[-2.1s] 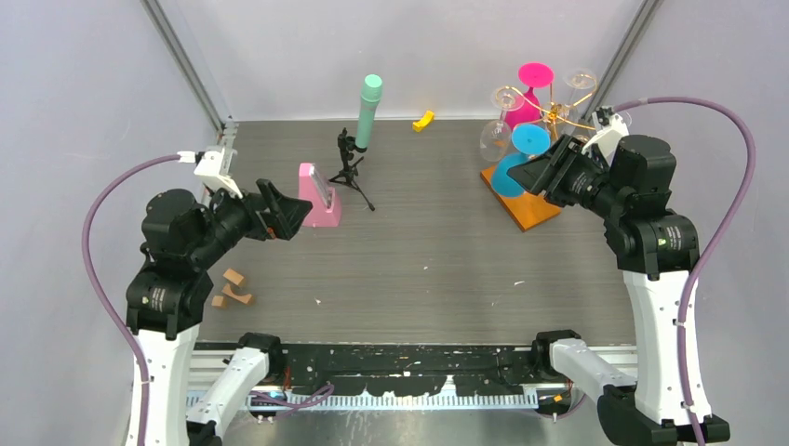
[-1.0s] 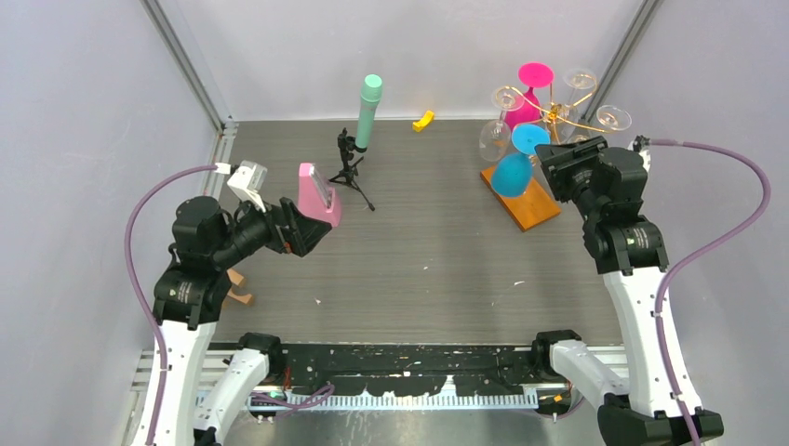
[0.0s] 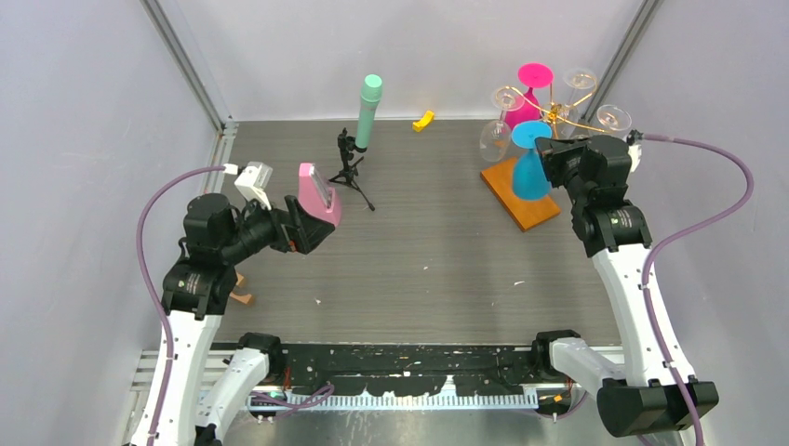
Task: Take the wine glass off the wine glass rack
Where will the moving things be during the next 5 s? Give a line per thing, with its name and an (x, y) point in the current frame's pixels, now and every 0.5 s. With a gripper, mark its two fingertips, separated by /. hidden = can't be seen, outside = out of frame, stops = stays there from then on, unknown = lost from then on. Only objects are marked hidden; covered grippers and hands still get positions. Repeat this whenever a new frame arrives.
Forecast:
blue wine glass: (531, 166) (522, 157) (518, 152) (540, 148) (540, 165) (500, 173) (468, 167) (430, 174) (414, 179) (409, 175) (385, 198)
robot's left gripper: (303, 218)/(332, 224) (301, 219)/(331, 223) (302, 221)/(332, 225) (302, 228)/(332, 232) (301, 230)/(331, 235) (320, 232)/(343, 231) (378, 232)/(385, 212) (400, 198)/(395, 172) (399, 183)/(391, 166) (388, 166)/(388, 165) (382, 181)/(382, 180)
robot's right gripper: (540, 142)/(541, 142) (534, 133)/(534, 133) (529, 128)/(529, 128) (556, 127)/(556, 128) (557, 144)/(557, 144) (528, 157)/(528, 157) (507, 159)/(506, 160) (471, 159)/(470, 159) (462, 164)/(462, 164) (460, 166)/(460, 167) (470, 175)/(468, 195)

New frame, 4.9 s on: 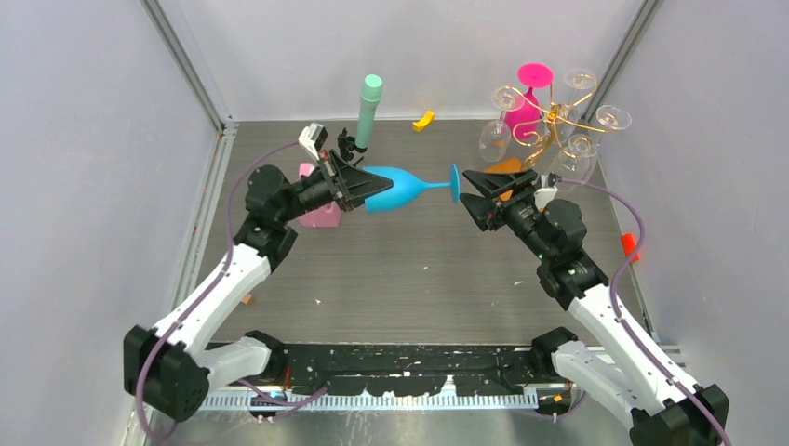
blue wine glass: (404, 187) (312, 237) (268, 259) (264, 255) stops
robot's left gripper: (390, 181)/(390, 180) (326, 231)/(327, 230) (276, 250)/(277, 249) (277, 241)/(279, 240) (261, 239)/(287, 227) (252, 220)/(289, 208) (286, 216)/(320, 212) (289, 215)/(322, 212) (288, 216)/(322, 212) (290, 221)/(324, 218) (289, 222)/(324, 219)
robot's right gripper: (466, 173)/(462, 193) (475, 182)/(480, 199) (475, 190)/(483, 206) (478, 190)/(485, 206) (481, 191)/(491, 208) (516, 170)/(539, 192) (575, 141)/(611, 168) (595, 141)/(619, 165) (583, 145)/(593, 159) (587, 146)/(590, 151) (588, 147)/(590, 151)

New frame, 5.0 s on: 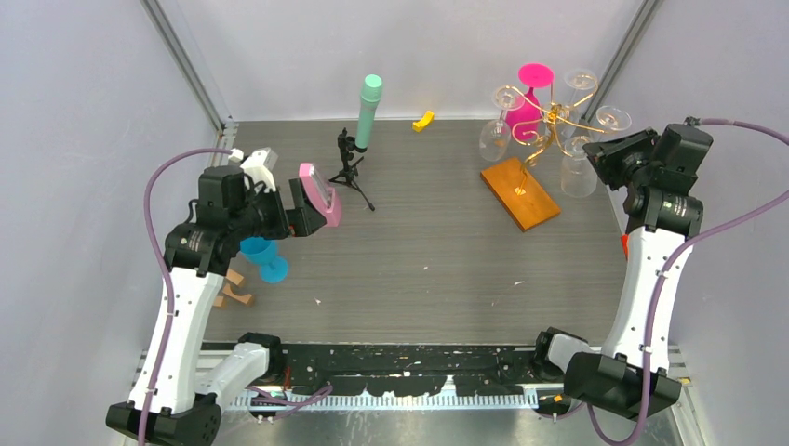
clear short-stemmed glass: (579, 170) (576, 171) (569, 166) (563, 159) (562, 155) (563, 155) (588, 159) (594, 174) (551, 203) (508, 202) (477, 193)
robot's left gripper: (289, 222)/(324, 219) (288, 222)/(323, 219) (288, 222)/(323, 219) (288, 222)/(323, 219) (288, 222)/(323, 220) (288, 222)/(323, 220) (288, 222)/(323, 220) (295, 224)/(328, 221) (327, 236)/(347, 233) (354, 247)/(364, 241) (397, 236)/(406, 228)
robot's right gripper: (588, 148)/(590, 151) (586, 149)/(587, 152) (583, 144)/(583, 146) (578, 138)/(578, 140) (578, 134)/(578, 136) (577, 133)/(577, 135) (602, 136)/(602, 138) (614, 151)/(614, 154) (582, 185)/(582, 187) (524, 190)/(523, 192) (503, 179)/(502, 181)

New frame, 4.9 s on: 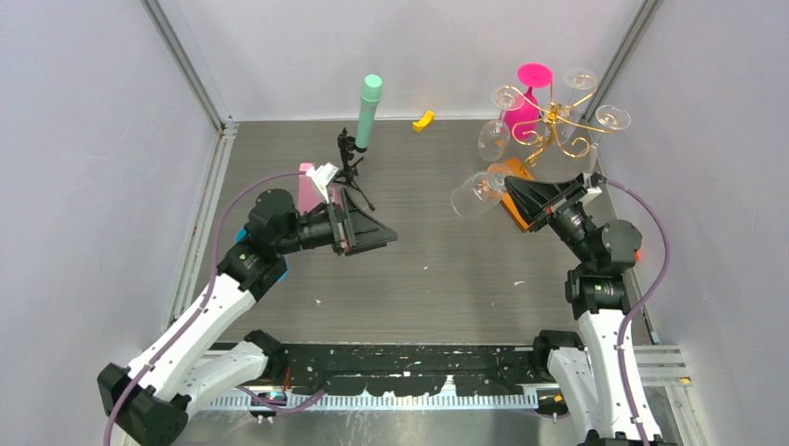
clear short-stemmed glass: (480, 193) (471, 192) (481, 186) (485, 184) (485, 180) (486, 177) (473, 185) (402, 214) (338, 242) (317, 252) (311, 255)
robot's left gripper: (385, 242)/(395, 234) (414, 212)/(417, 200) (439, 203)/(429, 181) (454, 194)/(440, 172) (463, 178)/(454, 165) (464, 175)/(458, 167) (459, 174)/(459, 173) (405, 213)/(407, 213) (342, 250)/(344, 251) (319, 257)/(321, 257) (305, 255)/(321, 254)
robot's right gripper: (508, 179)/(506, 180) (501, 178)/(499, 180) (520, 172)/(518, 173) (524, 168)/(522, 169) (527, 167)/(525, 169) (527, 167)/(525, 168) (516, 167)/(507, 174) (496, 197)/(493, 220) (502, 220)/(511, 242) stops

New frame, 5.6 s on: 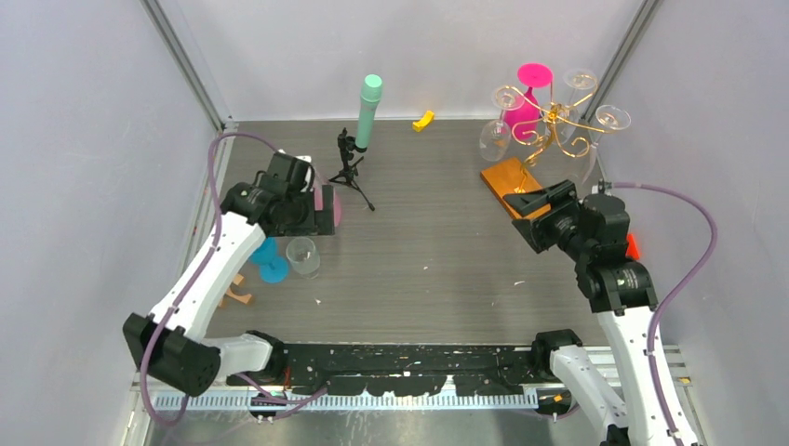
clear long-stemmed wine glass: (498, 128) (498, 128) (498, 128) (501, 128) (505, 128) (514, 128) (512, 122) (502, 114) (510, 114) (520, 116) (502, 126)
robot's left gripper: (292, 232)/(330, 230) (309, 221)/(344, 224) (330, 218)/(359, 227) (329, 221)/(358, 229) (326, 223)/(356, 230) stops
robot's right gripper: (505, 197)/(514, 220) (513, 111)/(523, 134) (513, 81)/(531, 100) (505, 94)/(522, 110) (509, 96)/(515, 101) (512, 95)/(516, 99) (512, 94)/(512, 95) (507, 87)/(507, 87) (516, 83)/(516, 83) (530, 86)/(530, 87) (516, 97)/(516, 97)

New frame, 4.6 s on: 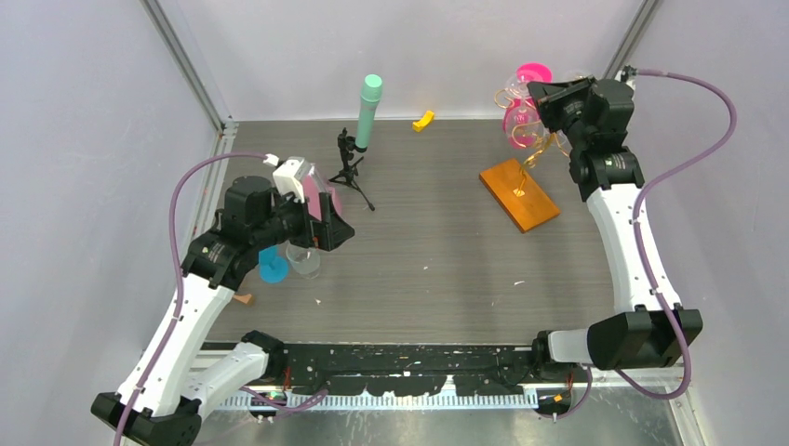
clear long-stemmed wine glass: (521, 116) (497, 128) (431, 164) (391, 211) (375, 221) (368, 224) (347, 197) (328, 185) stops
robot's left gripper: (320, 223)/(352, 230) (320, 223)/(352, 229) (346, 187)/(369, 205) (377, 184)/(386, 211) (394, 202)/(396, 214) (391, 209)/(392, 211) (350, 164)/(352, 164) (322, 157)/(323, 155) (320, 158)/(320, 157) (316, 160)/(316, 159) (308, 177)/(309, 166)
robot's right gripper: (531, 88)/(531, 88) (508, 100)/(508, 100) (448, 137)/(448, 137) (409, 181)/(409, 181) (392, 188)/(392, 188) (389, 179)/(388, 194) (411, 186)/(412, 201) (368, 226)/(371, 231) (357, 213)/(360, 217) (351, 209)/(352, 210) (352, 197)/(352, 197)

